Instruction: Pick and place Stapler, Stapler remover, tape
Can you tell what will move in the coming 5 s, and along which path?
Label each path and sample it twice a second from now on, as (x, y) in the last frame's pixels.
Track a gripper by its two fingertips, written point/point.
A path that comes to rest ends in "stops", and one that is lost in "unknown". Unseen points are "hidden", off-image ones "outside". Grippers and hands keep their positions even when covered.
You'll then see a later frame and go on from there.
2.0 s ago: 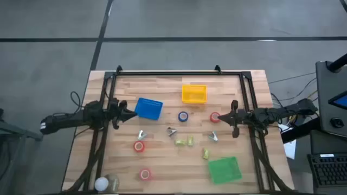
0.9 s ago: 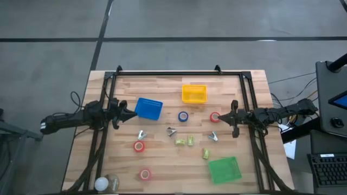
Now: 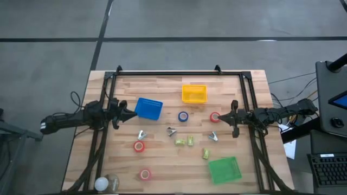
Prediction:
red tape roll: (215, 117) (215, 117) (215, 117) (215, 117) (215, 117) hidden hidden hidden hidden hidden (200, 125)
robot's right gripper: (217, 118)/(217, 118) (218, 111)/(218, 111) (224, 100)/(224, 100) (224, 100)/(224, 100) (216, 114)/(216, 114) (212, 124)/(215, 119) (211, 123)/(214, 118) (210, 124)/(213, 120) (212, 122)/(214, 120) (210, 119)/(211, 118) (197, 131)/(197, 130)

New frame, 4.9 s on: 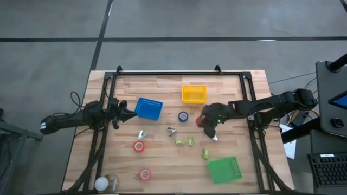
red tape roll: (201, 121) (200, 139) (197, 136) (198, 112) (198, 97) hidden hidden hidden (194, 96) stops
robot's right gripper: (198, 127)/(198, 126) (204, 145)/(203, 145) (198, 142)/(198, 141) (192, 113)/(193, 112) (196, 97)/(197, 97) (194, 97)/(194, 96) (194, 98)/(195, 97) (191, 98)/(195, 93) (188, 107)/(192, 101) (193, 128)/(195, 121) (205, 137)/(207, 131)

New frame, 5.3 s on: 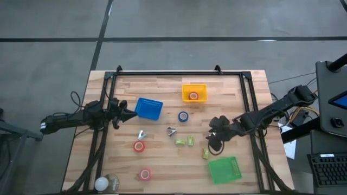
blue tape roll: (183, 116) (183, 116) hidden hidden hidden hidden hidden hidden (195, 95) stops
robot's right gripper: (206, 138)/(209, 132) (195, 130)/(197, 123) (183, 126)/(184, 119) (183, 124)/(183, 118) (183, 120)/(183, 119) (183, 117)/(183, 116) (190, 101)/(190, 100) (194, 96)/(195, 94) (194, 98)/(197, 93) (191, 103)/(194, 96) (189, 110)/(192, 104)

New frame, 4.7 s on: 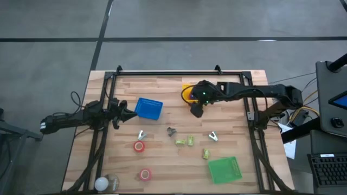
robot's right gripper: (189, 105)/(192, 99) (191, 113)/(194, 107) (188, 121)/(191, 115) (188, 128)/(190, 122) (187, 131)/(189, 124) (179, 136)/(181, 129) (202, 132)/(206, 126) (210, 131)/(214, 125) (214, 134)/(219, 129) (215, 134)/(219, 130) (215, 133)/(217, 131)

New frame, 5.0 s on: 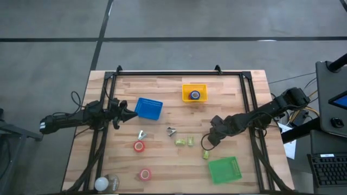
robot's right gripper: (215, 133)/(217, 131) (215, 132)/(215, 132) (213, 133)/(213, 133) (214, 137)/(214, 137) (218, 152)/(218, 152) (223, 163)/(223, 163) (224, 165)/(224, 165) (224, 165)/(224, 164) (221, 167)/(222, 164) (213, 162)/(213, 159) (208, 155)/(208, 153)

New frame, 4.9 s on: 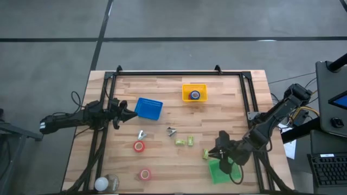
robot's right gripper: (209, 155)/(209, 153) (204, 148)/(204, 146) (193, 138)/(193, 135) (180, 139)/(181, 133) (173, 136)/(172, 131) (172, 136)/(172, 132) (172, 136)/(172, 133) (172, 135)/(172, 134) (171, 135)/(171, 134) (173, 133)/(173, 133) (183, 140)/(183, 140)

